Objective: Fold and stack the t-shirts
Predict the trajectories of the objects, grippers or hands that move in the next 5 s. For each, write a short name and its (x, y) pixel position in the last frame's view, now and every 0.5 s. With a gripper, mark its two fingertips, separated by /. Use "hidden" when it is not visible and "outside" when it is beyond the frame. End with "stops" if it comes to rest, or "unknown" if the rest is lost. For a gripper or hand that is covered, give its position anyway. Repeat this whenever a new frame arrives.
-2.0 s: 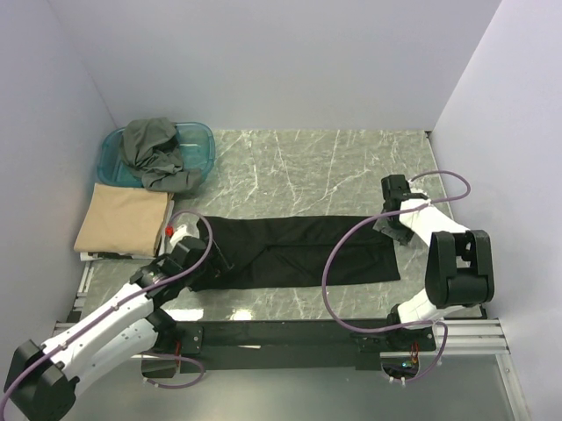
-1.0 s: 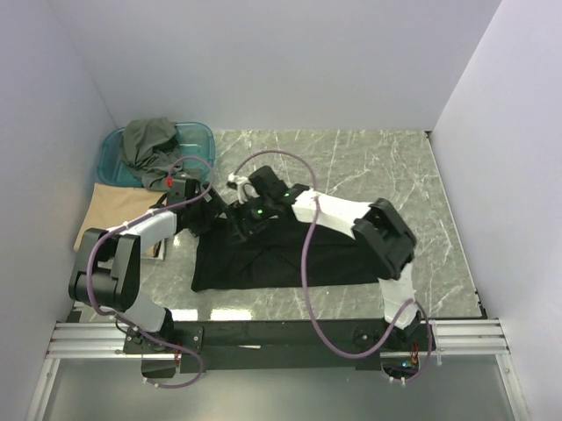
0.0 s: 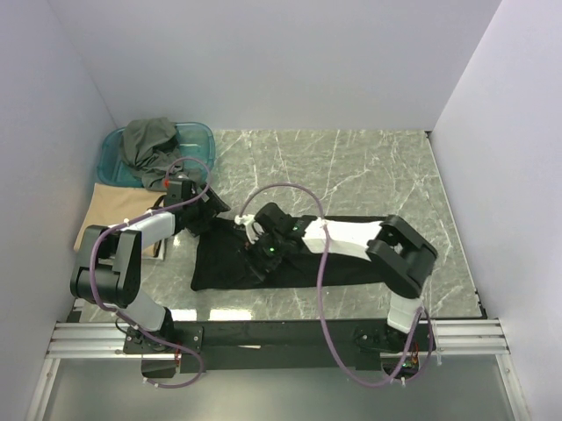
black t-shirt: (295, 253) (295, 253) (295, 253) (295, 253) (295, 248) (295, 240) (301, 225) (305, 226) (304, 223) stops
robot's left gripper: (209, 226)/(228, 208) (200, 230)/(220, 211) (195, 230)/(216, 211) (213, 244)/(236, 228) (210, 241)/(232, 224) (223, 206)/(244, 191) (278, 161)/(297, 149) (301, 155)/(315, 142) (299, 149)/(312, 136) (303, 149)/(317, 138) (301, 114)/(321, 108)
robot's right gripper: (247, 282)/(260, 266) (263, 255)/(284, 242) (319, 222)/(342, 225) (305, 228)/(327, 231) (316, 246)/(338, 249) (336, 227)/(359, 234) (321, 263)/(343, 267) (301, 294)/(322, 292) (288, 302)/(309, 296) (274, 299)/(295, 290) (303, 271)/(331, 268)

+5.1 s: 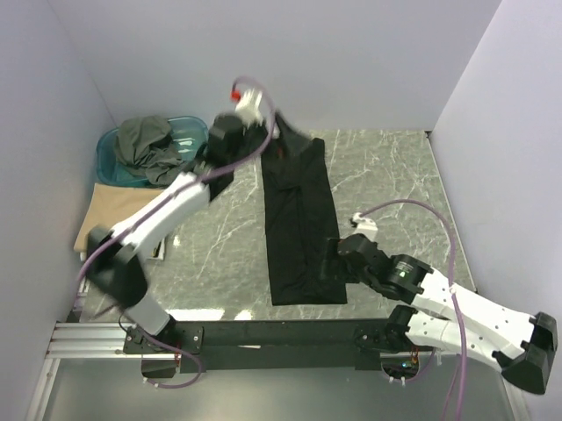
black t-shirt: (303, 222) (303, 222) (303, 222) (303, 222) (301, 223) (300, 224) (298, 223) (298, 207) (298, 199) stops
robot's left gripper: (289, 143)/(311, 139) (259, 280)/(283, 276) (267, 298)/(282, 295) (273, 300)/(273, 299) (270, 299)/(270, 299) (267, 298)/(267, 298) (269, 288)/(269, 288) (273, 234)/(273, 234) (269, 203)/(269, 203) (267, 197)/(267, 197) (268, 193)/(268, 193)
robot's right gripper: (319, 267)/(348, 269) (333, 278)/(357, 283) (331, 288)/(350, 292) (333, 290)/(348, 294) (334, 297)/(344, 300) (335, 305)/(335, 305) (328, 282)/(328, 282) (328, 232)/(328, 232) (328, 204)/(328, 204) (328, 197)/(328, 197) (325, 194)/(325, 194)

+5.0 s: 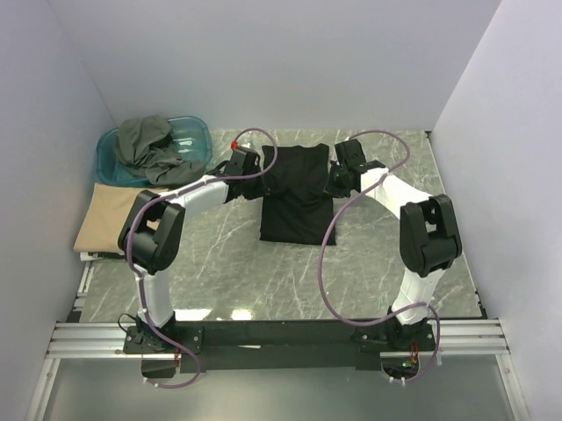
black t-shirt: (298, 195) (298, 195) (298, 195) (298, 195) (298, 195) (298, 199) (299, 208) (299, 216) (300, 215) (300, 213) (300, 207)
robot's left gripper: (268, 193)/(268, 193) (254, 199)/(278, 191) (251, 219)/(276, 211) (258, 238)/(267, 234) (264, 242)/(265, 242) (267, 240)/(267, 240) (264, 242)/(264, 242) (262, 259)/(262, 259) (262, 266)/(263, 266) (266, 210)/(266, 210) (264, 183)/(264, 183)
robot's right gripper: (326, 194)/(326, 194) (316, 188)/(334, 194) (325, 211)/(344, 218) (325, 223)/(343, 231) (326, 229)/(343, 236) (328, 238)/(335, 241) (330, 243)/(332, 244) (334, 266)/(334, 266) (338, 268)/(338, 268) (342, 223)/(342, 223) (341, 190)/(341, 190)

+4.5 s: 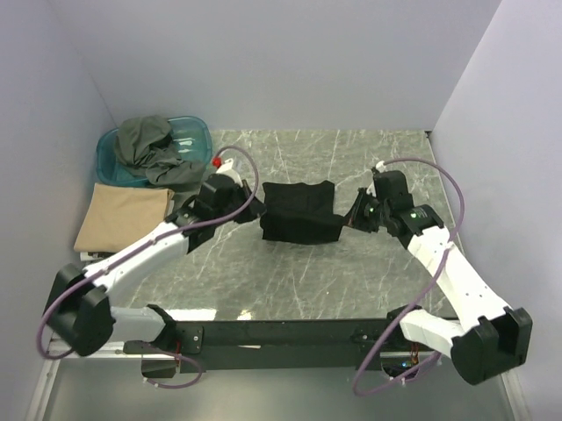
black t-shirt: (300, 213) (300, 207) (300, 200) (299, 198) stops
robot's left gripper: (266, 208)/(266, 208) (264, 181)/(264, 181) (263, 173)/(263, 173) (263, 171)/(263, 171) (249, 172)/(267, 165) (256, 175)/(278, 167) (267, 194)/(288, 186) (264, 189)/(286, 182) (248, 190)/(273, 182) (256, 196)/(280, 191) (273, 193)/(275, 192)
robot's right gripper: (343, 221)/(343, 221) (340, 188)/(340, 188) (338, 176)/(338, 176) (334, 175)/(334, 175) (324, 166)/(336, 173) (321, 166)/(337, 176) (308, 163)/(322, 173) (310, 155)/(325, 165) (334, 186)/(353, 195) (351, 207)/(375, 217) (357, 203)/(382, 212)

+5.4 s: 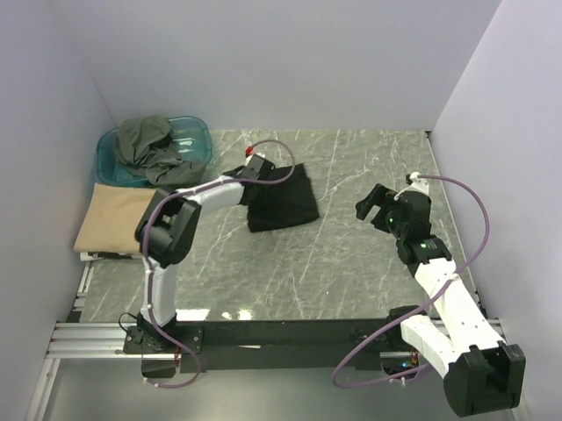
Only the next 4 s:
black t-shirt: (282, 198) (239, 212) (211, 216) (166, 224) (146, 224) (132, 223) (124, 223) stops
robot's left gripper: (253, 201)/(253, 201) (209, 211)/(209, 211) (186, 200)/(186, 201) (153, 200)/(154, 201) (129, 199)/(130, 199) (99, 195)/(100, 195) (79, 202)/(99, 203) (60, 184)/(97, 177) (181, 168)/(214, 161)
robot's right gripper: (358, 204)/(383, 214) (355, 206)/(380, 217) (353, 207)/(378, 217) (350, 210)/(373, 220) stops

